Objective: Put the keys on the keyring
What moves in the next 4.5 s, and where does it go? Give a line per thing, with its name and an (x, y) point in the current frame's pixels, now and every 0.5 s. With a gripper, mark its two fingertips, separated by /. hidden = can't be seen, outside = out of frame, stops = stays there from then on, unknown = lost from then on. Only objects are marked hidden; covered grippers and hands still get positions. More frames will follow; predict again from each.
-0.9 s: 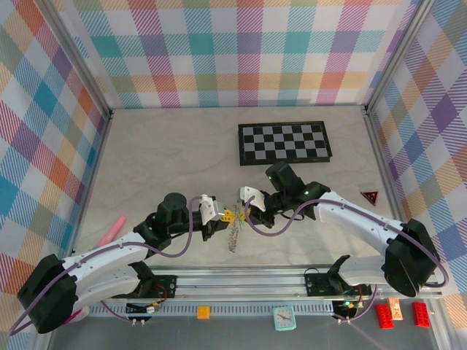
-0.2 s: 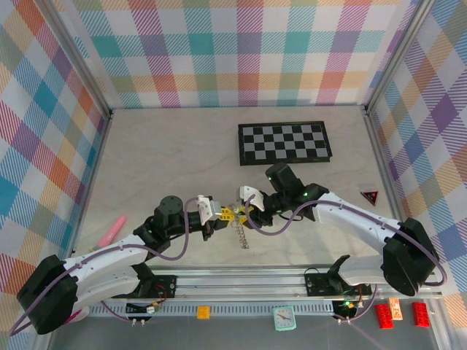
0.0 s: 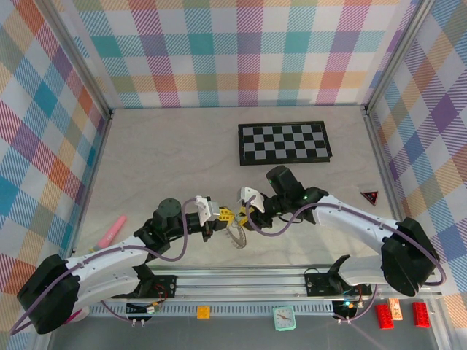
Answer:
large metal keyring: (236, 230) (233, 225) (236, 224) (239, 223) (213, 222) (208, 225) (225, 220) stops
green-tagged key: (240, 211) (238, 208) (240, 207) (243, 206) (220, 204) (204, 218) (221, 215) stops
robot's left gripper: (234, 216)/(234, 216) (235, 212)/(235, 212) (234, 212)/(234, 212) (231, 207)/(234, 218) (188, 174)/(212, 193) (142, 176)/(173, 176) (140, 183)/(170, 182) (143, 181)/(170, 179) (146, 174)/(171, 171) (146, 173)/(171, 171)
robot's right gripper: (239, 224)/(239, 216) (235, 222)/(235, 215) (240, 216)/(240, 216) (245, 210)/(245, 209) (226, 204)/(226, 204) (227, 210)/(227, 210) (254, 219)/(256, 208) (299, 187)/(314, 181) (308, 169)/(323, 166) (306, 167)/(329, 165)

